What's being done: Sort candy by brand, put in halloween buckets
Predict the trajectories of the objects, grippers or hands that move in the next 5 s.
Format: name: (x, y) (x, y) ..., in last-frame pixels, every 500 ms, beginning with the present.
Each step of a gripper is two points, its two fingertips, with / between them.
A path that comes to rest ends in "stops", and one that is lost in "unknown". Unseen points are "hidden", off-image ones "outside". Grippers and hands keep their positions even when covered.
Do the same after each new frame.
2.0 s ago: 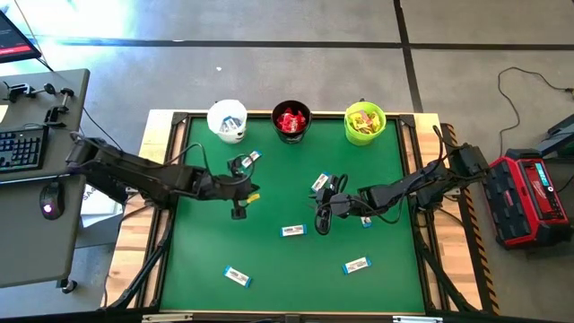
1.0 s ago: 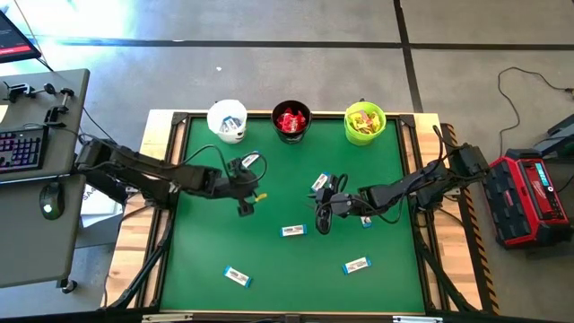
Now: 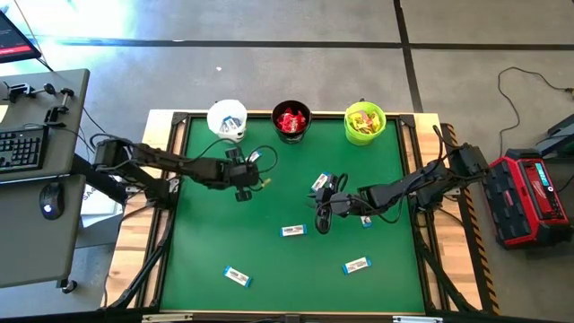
robot's left gripper: (249, 169)/(249, 170) (251, 167)/(251, 167) (248, 160)/(248, 163) (244, 163)/(242, 168) (243, 165)/(242, 165) (249, 163)/(249, 163) (248, 155)/(248, 155) (234, 129)/(234, 129) (224, 109)/(224, 109) (231, 116)/(231, 116) (232, 121)/(233, 123)

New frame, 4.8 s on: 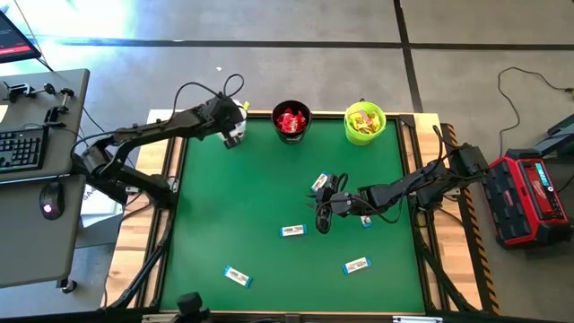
robot's left gripper: (233, 120)/(233, 120) (235, 117)/(238, 122) (255, 125)/(258, 131) (271, 139)/(273, 145) (278, 159)/(279, 163) (272, 174)/(273, 177) stops
robot's right gripper: (305, 203)/(307, 197) (305, 202)/(307, 196) (305, 202)/(307, 195) (306, 198)/(308, 192) (306, 198)/(309, 192) (312, 193)/(315, 187) (337, 211)/(340, 206) (358, 221)/(369, 211) (361, 226)/(367, 215) (365, 231)/(366, 220) (364, 225)/(364, 224)

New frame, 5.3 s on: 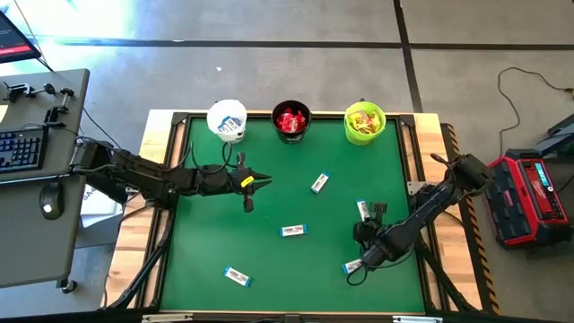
white and blue candy bar: (364, 213) (353, 215) (327, 213) (308, 205) (309, 214) (315, 227) (318, 229) stops
robot's left gripper: (272, 178)/(272, 181) (272, 180)/(272, 182) (272, 186)/(273, 192) (283, 196)/(283, 207) (299, 198)/(300, 211) (302, 200)/(303, 213) (297, 206)/(297, 219) stops
robot's right gripper: (364, 223)/(364, 223) (353, 218)/(353, 218) (331, 210)/(331, 210) (310, 202)/(310, 202) (307, 199)/(307, 199) (304, 201)/(304, 201) (322, 232)/(324, 226) (320, 237)/(326, 227) (319, 234)/(322, 229) (318, 233)/(320, 230) (327, 238)/(329, 232)

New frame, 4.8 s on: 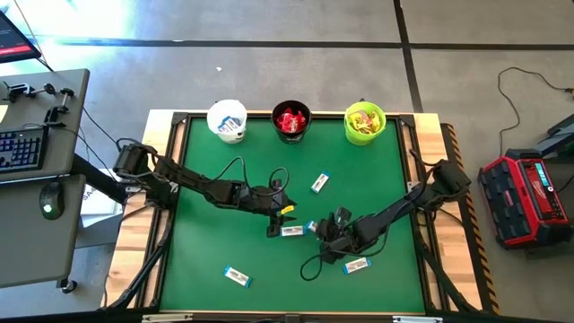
robot's left gripper: (297, 206)/(296, 219) (297, 210)/(296, 223) (298, 216)/(298, 227) (298, 216)/(299, 222) (307, 217)/(310, 223) stops
robot's right gripper: (322, 235)/(323, 232) (327, 239)/(332, 227) (328, 236)/(331, 226) (335, 231)/(335, 230) (336, 239)/(336, 239) (335, 234)/(335, 234) (332, 238)/(332, 238) (332, 233)/(332, 233) stops

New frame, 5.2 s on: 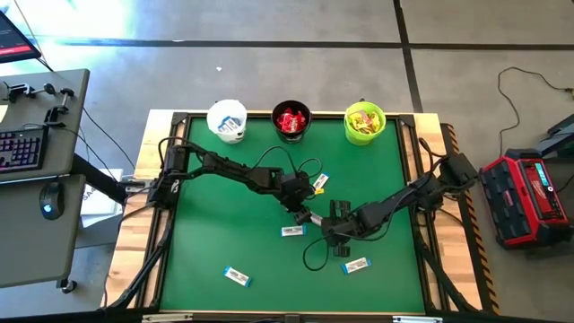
white and blue candy bar: (319, 222) (316, 218) (316, 216) (315, 212) (300, 187) (282, 157) (261, 129) (234, 111) (231, 116) (231, 122) hidden
robot's left gripper: (306, 215)/(310, 222) (308, 217)/(312, 223) (309, 216)/(311, 220) (310, 216)/(311, 217) (310, 208)/(310, 208) (294, 163)/(294, 164) (252, 134)/(253, 135) (228, 118)/(229, 119) (222, 118)/(223, 119) (222, 111)/(229, 117) (242, 115)/(248, 122)
robot's right gripper: (330, 230)/(330, 230) (324, 227)/(324, 227) (325, 228)/(325, 228) (324, 228)/(324, 228) (327, 233)/(327, 233) (320, 233)/(320, 233) (319, 231)/(319, 231) (318, 229)/(318, 229) (318, 229)/(318, 229) (314, 225)/(314, 225) (315, 210)/(315, 210)

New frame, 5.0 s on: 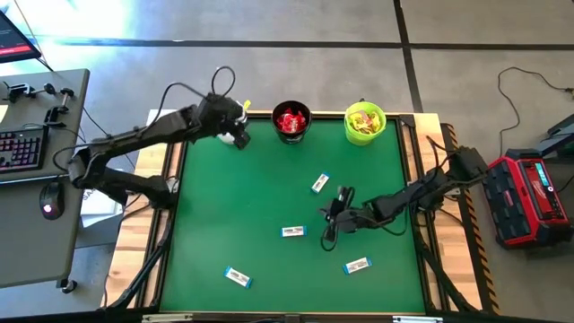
white and blue candy bar: (320, 182) (320, 182) (320, 181) (313, 181) (298, 180) (280, 176) (269, 191) stops
robot's left gripper: (242, 115)/(248, 122) (257, 143)/(260, 152) (260, 160)/(262, 170) (261, 167)/(263, 178) (262, 171)/(262, 177) (259, 170)/(259, 170) (257, 172)/(257, 172) (249, 178)/(249, 178) (248, 180)/(248, 180) (248, 180)/(248, 180) (243, 178)/(243, 178)
robot's right gripper: (315, 210)/(315, 210) (314, 198)/(317, 191) (316, 191)/(317, 188) (312, 190)/(312, 190) (294, 184)/(294, 184) (277, 167)/(277, 167) (281, 176)/(282, 175) (274, 200)/(274, 188) (273, 197)/(273, 184) (277, 198)/(277, 187) (278, 196)/(278, 192)

